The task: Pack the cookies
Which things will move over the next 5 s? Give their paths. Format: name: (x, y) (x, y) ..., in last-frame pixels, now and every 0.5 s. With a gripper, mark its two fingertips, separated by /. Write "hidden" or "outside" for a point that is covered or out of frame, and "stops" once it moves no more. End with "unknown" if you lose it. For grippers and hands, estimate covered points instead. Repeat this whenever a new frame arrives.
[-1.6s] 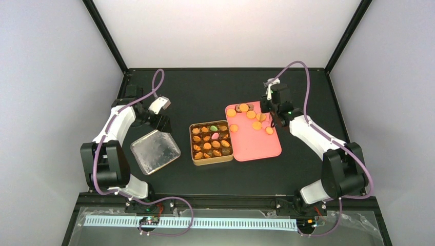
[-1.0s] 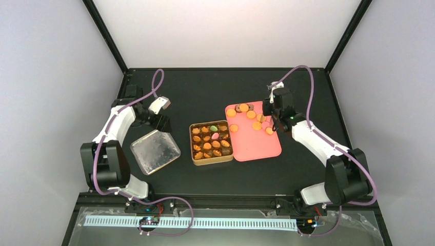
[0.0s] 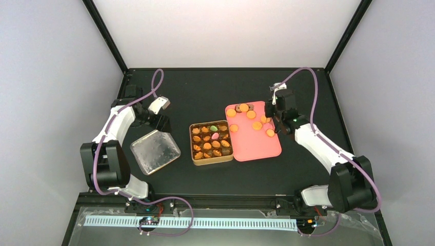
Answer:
metal tongs with white handle: (271, 118) (270, 118) (269, 120) (267, 126) (269, 123) (269, 122) (268, 124) (267, 126) stops
round orange cookie: (270, 133) (270, 133) (269, 133) (268, 135) (268, 135) (267, 135) (264, 136) (263, 137) (261, 139) (263, 139) (266, 140)
right gripper: (266, 117)/(274, 117) (266, 117)/(273, 117) (265, 119)/(272, 119) (264, 128)/(271, 129) (265, 124)/(273, 124) (265, 124)/(274, 124) (265, 126)/(273, 127) (264, 128)/(272, 130) stops

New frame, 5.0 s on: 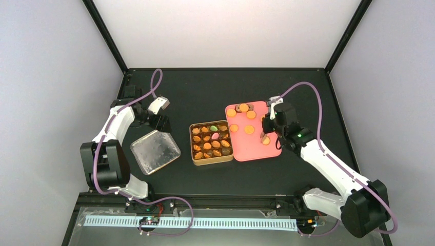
metal tongs with white handle: (267, 128) (268, 128) (268, 129) (271, 129) (259, 120) (245, 113) (236, 121) (232, 130) (231, 129) (231, 126) (231, 122)
left gripper: (167, 133)/(171, 130) (167, 133)/(171, 130) (167, 133)/(171, 130) (167, 133)/(171, 130) (178, 131)/(182, 128) (191, 132)/(197, 128) (204, 142)/(210, 131) (207, 152)/(213, 139) (208, 154)/(214, 143) stops
right gripper: (263, 130)/(271, 132) (264, 131)/(272, 132) (265, 132)/(273, 133) (267, 132)/(274, 133) (256, 120)/(262, 124) (243, 110)/(249, 117) (233, 119)/(238, 125) (231, 127)/(236, 132) (230, 126)/(234, 132) (230, 123)/(232, 130) (229, 119)/(231, 127)

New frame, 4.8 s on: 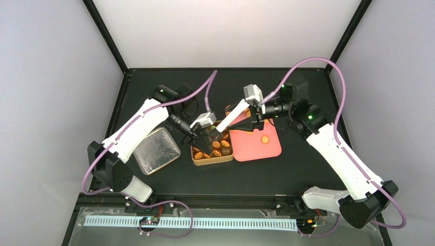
metal tongs with white handle: (230, 122) (232, 120) (234, 118) (234, 117) (234, 116) (236, 115) (238, 115) (242, 113) (240, 111) (232, 137) (233, 191)
left gripper: (209, 154)/(214, 147) (210, 150)/(215, 141) (211, 145)/(215, 135) (211, 145)/(216, 134) (212, 144)/(217, 133) (214, 143)/(218, 132) (215, 142)/(220, 131) (217, 139)/(220, 129) (218, 134)/(222, 126) (219, 137)/(222, 133) (219, 143)/(222, 140)
right gripper: (229, 120)/(230, 128) (229, 119)/(232, 125) (229, 118)/(234, 123) (227, 120)/(232, 126) (226, 120)/(231, 126) (230, 113)/(233, 120) (247, 97)/(240, 109) (245, 102)/(240, 114) (242, 99)/(239, 107) (235, 95)/(236, 99) (238, 96)/(239, 101)

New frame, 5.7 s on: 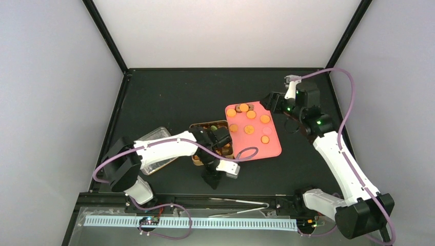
metal tongs with white handle: (239, 207) (239, 207) (239, 207) (239, 207) (239, 207) (239, 204) (237, 193) (229, 148) (232, 111) (235, 106) (234, 108)
left gripper: (212, 188)/(217, 188) (211, 198)/(220, 198) (217, 194)/(226, 194) (219, 200)/(228, 198) (225, 205)/(233, 202) (230, 206)/(234, 201) (228, 193)/(232, 189) (221, 148)/(225, 145) (225, 116)/(228, 111) (228, 111)/(232, 107) (228, 113)/(231, 109)
right gripper: (260, 100)/(263, 105) (268, 99)/(270, 105) (274, 101)/(278, 108) (277, 101)/(281, 109) (280, 101)/(283, 109) (284, 101)/(287, 109) (282, 100)/(285, 108) (272, 94)/(276, 102) (258, 100)/(260, 105) (246, 98)/(244, 104) (237, 101)/(234, 106)

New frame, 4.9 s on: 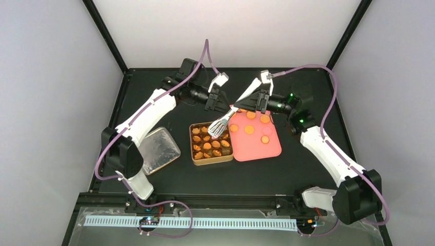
metal tongs with white handle: (235, 108) (232, 108) (231, 110) (230, 112) (230, 113) (232, 111) (245, 116) (257, 121) (268, 126) (268, 129) (268, 130)
left gripper: (228, 113)/(232, 109) (226, 115)/(230, 111) (225, 116)/(228, 112) (224, 118)/(228, 113) (224, 118)/(228, 114) (223, 120)/(229, 113) (209, 117)/(215, 112) (195, 114)/(201, 111) (183, 112)/(188, 110) stops
right gripper: (237, 101)/(235, 106) (232, 101)/(230, 105) (231, 101)/(228, 105) (230, 98)/(228, 103) (231, 101)/(228, 105) (232, 100)/(229, 105) (243, 109)/(244, 113) (254, 119)/(259, 121) (264, 127)/(272, 129) (265, 129)/(273, 130) (264, 131)/(272, 132)

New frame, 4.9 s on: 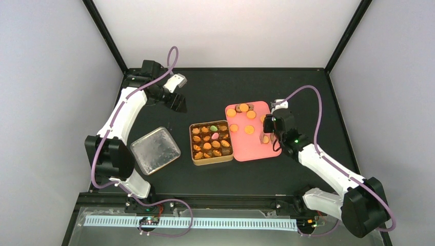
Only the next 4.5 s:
metal tongs with white handle: (268, 130) (267, 130) (249, 131) (234, 134) (228, 139) (238, 129) (254, 124) (256, 128) (252, 132) (251, 132)
square silver tin lid: (156, 151) (156, 151) (156, 151) (156, 151) (156, 151) (156, 151) (156, 151) (160, 139) (166, 124) (170, 109)
round orange cookie: (265, 139) (265, 139) (247, 140) (232, 143) (227, 149) stops
left gripper: (182, 113)/(187, 111) (182, 113)/(187, 111) (176, 116)/(181, 114) (165, 123)/(170, 121) (153, 133)/(158, 132) (148, 136)/(152, 135) (144, 139)/(148, 137) (151, 126)/(154, 124) (159, 112)/(162, 109) (162, 109)/(164, 106)
right gripper: (264, 131)/(273, 132) (264, 131)/(271, 132) (247, 131)/(253, 133) (232, 134)/(238, 137) (225, 139)/(231, 141) (235, 129)/(241, 131) (251, 120)/(259, 123) (254, 119)/(262, 121) (252, 119)/(260, 120) (245, 105)/(251, 111)

